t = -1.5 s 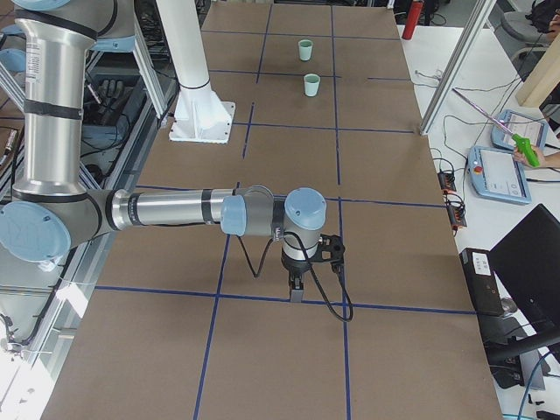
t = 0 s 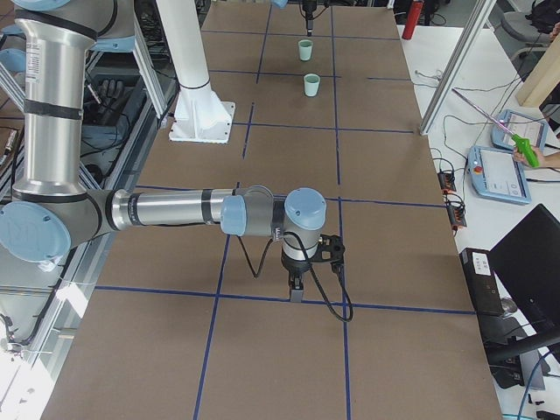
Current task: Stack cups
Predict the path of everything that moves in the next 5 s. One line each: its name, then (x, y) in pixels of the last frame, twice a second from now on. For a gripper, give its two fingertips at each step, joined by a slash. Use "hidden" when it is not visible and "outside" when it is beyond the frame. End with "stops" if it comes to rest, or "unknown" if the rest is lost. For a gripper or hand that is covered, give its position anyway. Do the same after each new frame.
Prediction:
mint green cup: (305, 50) (305, 50) (305, 48) (305, 41) (312, 35) (313, 50) (313, 67) (313, 69) (313, 70) (313, 77) (312, 81)
robot's left gripper: (304, 37)/(305, 44) (301, 42)/(302, 49) (302, 48)/(302, 49) (303, 39)/(303, 39) (308, 32)/(308, 32) (311, 50)/(311, 50) (308, 65)/(309, 65) (308, 66)/(308, 66) (309, 68)/(309, 68) (309, 67)/(310, 70) (313, 52)/(318, 59)

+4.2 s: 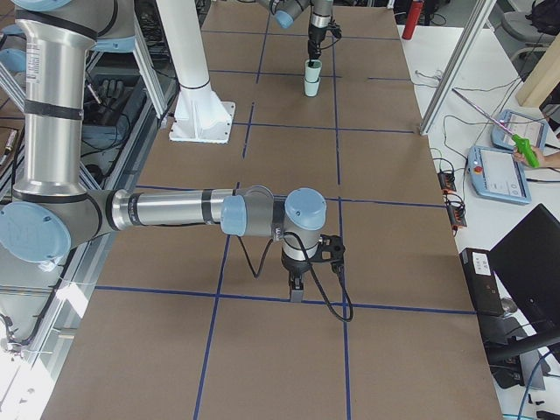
robot's left gripper: (309, 68)/(309, 68) (309, 63)/(312, 69) (317, 42)/(323, 49) (326, 18)/(328, 27) outside/(325, 2) outside/(317, 4) outside/(315, 5) outside/(315, 1) stops

